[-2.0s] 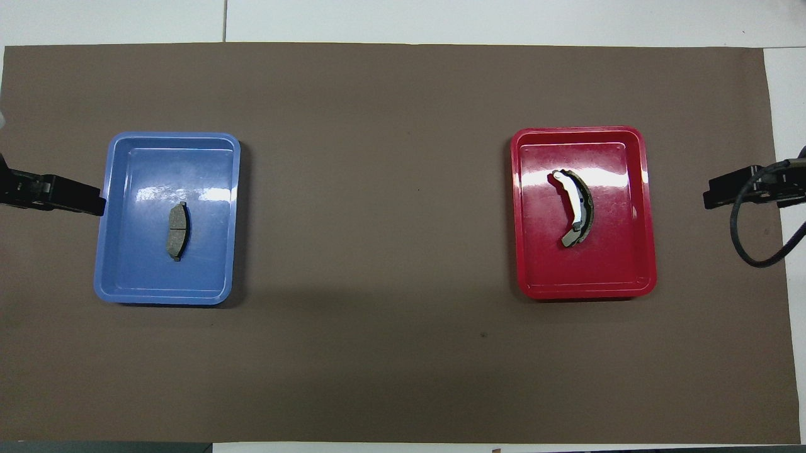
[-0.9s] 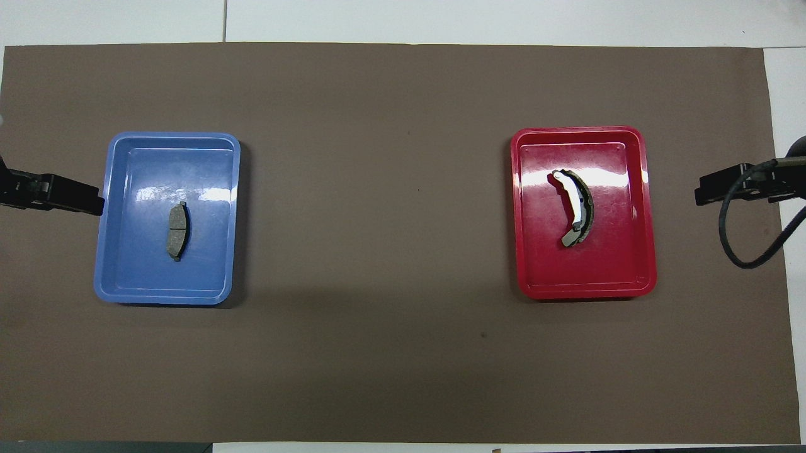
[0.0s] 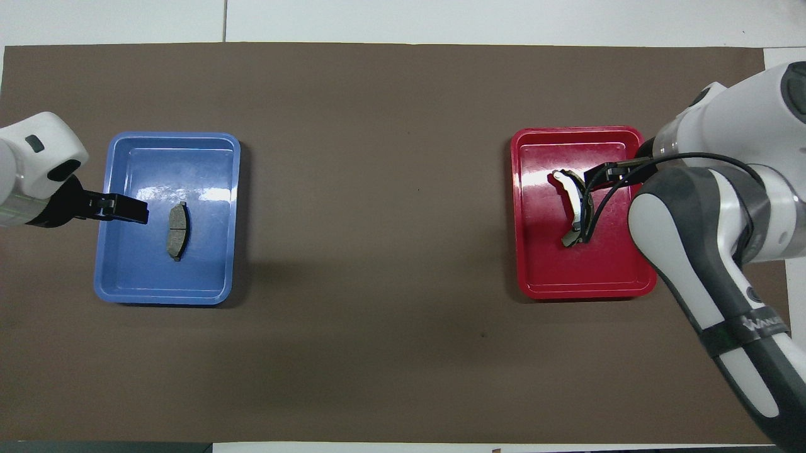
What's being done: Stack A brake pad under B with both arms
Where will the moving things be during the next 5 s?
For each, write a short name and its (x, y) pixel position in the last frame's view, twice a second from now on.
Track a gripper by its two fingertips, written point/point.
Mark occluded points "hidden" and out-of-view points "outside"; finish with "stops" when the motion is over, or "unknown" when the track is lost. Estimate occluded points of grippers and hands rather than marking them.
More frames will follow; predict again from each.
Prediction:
small dark brake pad: (178, 232) (178, 232) (178, 232) (178, 232) (175, 228) (156, 205) (258, 201) (346, 216) hidden hidden (412, 230)
curved brake shoe: (576, 208) (576, 208) (576, 208) (576, 208) (576, 207) (578, 205) (584, 198) (588, 196) stops
robot's left gripper: (139, 214)/(81, 211) (181, 228)/(134, 225) (195, 233)/(151, 231) (192, 231)/(162, 230) (184, 229)/(165, 229) (167, 204)/(146, 203) (281, 192)/(258, 192) (386, 222)/(365, 223) (418, 228)/(398, 228) (421, 231)/(403, 231) (427, 224)/(393, 225)
robot's right gripper: (642, 180)/(591, 185) (609, 196)/(564, 201) (598, 203)/(559, 207) (597, 205)/(565, 208) (589, 207)/(570, 208) (591, 205)/(572, 206) (596, 197)/(576, 200) (600, 195)/(580, 198) stops

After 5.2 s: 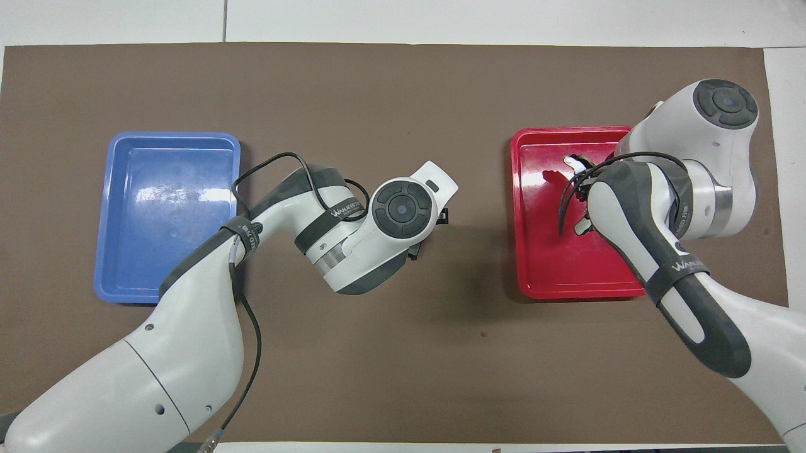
curved brake shoe: (591, 195) (564, 195) (469, 211) (427, 225) (419, 226) stops
robot's left gripper: (428, 215)/(384, 217) (370, 195)/(320, 200) (249, 206)/(183, 203) (100, 209)/(28, 208) (90, 215)/(17, 215) (95, 217)/(23, 215) stops
robot's right gripper: (602, 193)/(582, 196) (576, 192)/(555, 196) (487, 213)/(465, 215) (450, 226)/(429, 228) (436, 229)/(416, 230) (436, 230)/(416, 231) (435, 228)/(415, 229) (435, 229)/(416, 230) (435, 231)/(416, 232) (443, 223)/(400, 225) (523, 196)/(472, 194)

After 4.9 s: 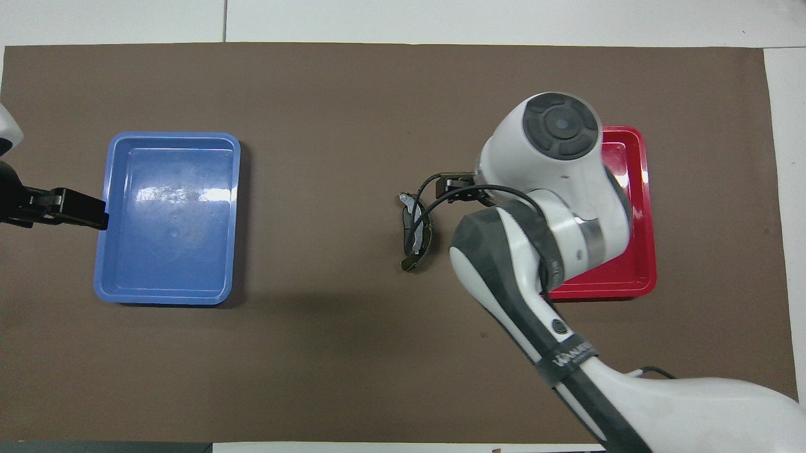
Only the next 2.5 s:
robot's left gripper: (98, 220)/(27, 219) (105, 220)/(34, 218) (109, 214)/(38, 211) (109, 205)/(38, 203) (107, 205)/(36, 203) (103, 205)/(32, 203)
robot's right gripper: (503, 199)/(453, 197) (647, 200)/(588, 199) (740, 217)/(674, 217) (751, 218)/(685, 216) (764, 216)/(698, 214) (782, 217)/(714, 214)

